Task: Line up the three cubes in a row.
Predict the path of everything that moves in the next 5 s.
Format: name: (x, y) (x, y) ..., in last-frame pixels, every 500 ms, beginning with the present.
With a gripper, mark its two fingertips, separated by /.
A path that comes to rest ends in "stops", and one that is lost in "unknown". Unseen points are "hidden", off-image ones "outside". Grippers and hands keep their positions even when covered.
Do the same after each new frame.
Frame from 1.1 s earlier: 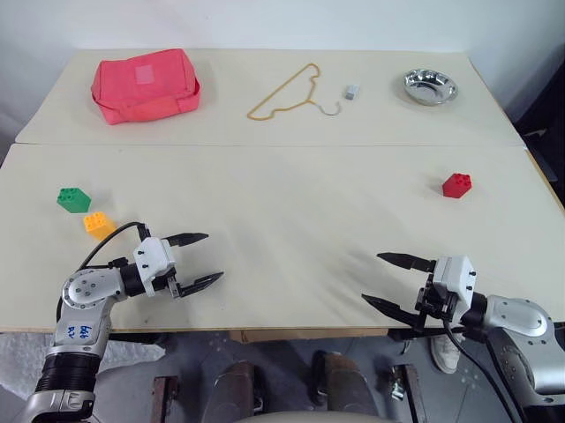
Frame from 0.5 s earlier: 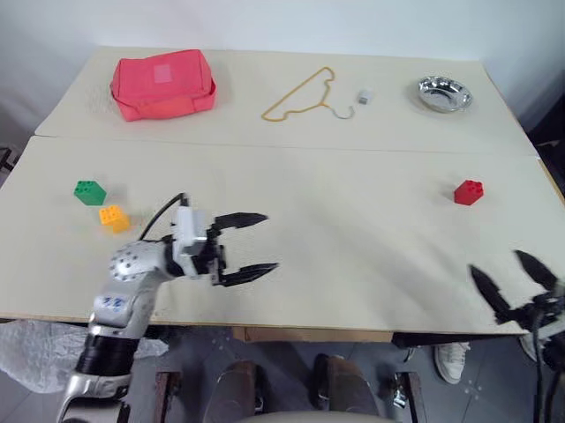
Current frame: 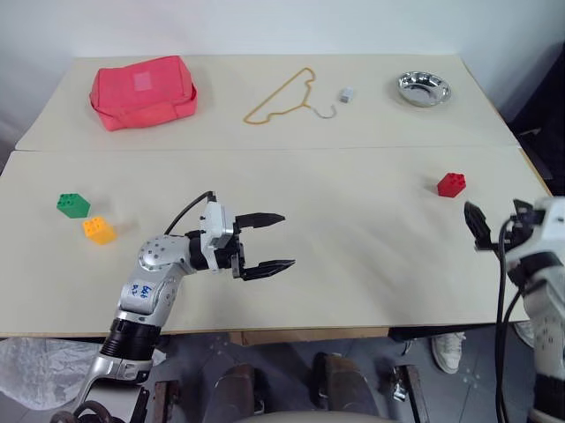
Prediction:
red toy block: (451, 184) (459, 186) (439, 190) (361, 213) (350, 228) stops
green toy block: (73, 205) (78, 201) (78, 201) (77, 201) (75, 202) (76, 201) (77, 201) (78, 200) (80, 197) (96, 195) (206, 188)
left gripper: (286, 218)/(296, 262) (283, 218)/(296, 258) (277, 218)/(290, 258) (254, 220)/(268, 257) (234, 223)/(249, 258) (160, 215)/(179, 233) (87, 206)/(108, 209) (47, 192)/(73, 189) (68, 188)/(94, 193) (92, 189)/(109, 198) (208, 177)/(218, 200)
right gripper: (514, 199)/(466, 202) (485, 179)/(445, 181) (450, 183)/(432, 191) (364, 199)/(357, 220) (349, 214)/(346, 235) (348, 210)/(344, 240) (348, 206)/(341, 245) (344, 201)/(335, 245) (335, 197)/(324, 242) (343, 194)/(329, 238) (389, 203)/(370, 241)

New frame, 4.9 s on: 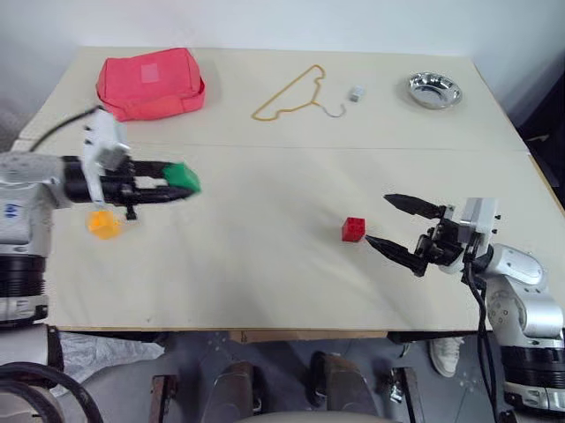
green toy block: (182, 178) (305, 229) (300, 225) (295, 227) (294, 228) (297, 228) (300, 229) (300, 229) (304, 229) (300, 229) (296, 228)
yellow toy block: (104, 224) (107, 222) hidden hidden hidden hidden (109, 222) (109, 221) (157, 189) (199, 211) (221, 220)
left gripper: (184, 166)/(195, 190) (305, 220)/(310, 240) (282, 204)/(289, 232) (255, 189)/(262, 229) (187, 195)/(206, 227) (138, 216)/(169, 224) (89, 236)/(131, 220) (100, 224)/(125, 216) (151, 179)/(170, 200) (194, 191)/(203, 219) (213, 188)/(218, 222)
right gripper: (383, 197)/(365, 236) (412, 227)/(389, 262) (398, 224)/(377, 261) (376, 216)/(359, 256) (348, 208)/(336, 252) (332, 211)/(325, 258) (317, 214)/(314, 263) (319, 214)/(313, 263) (342, 214)/(332, 258) (359, 216)/(347, 259) (375, 218)/(361, 260)

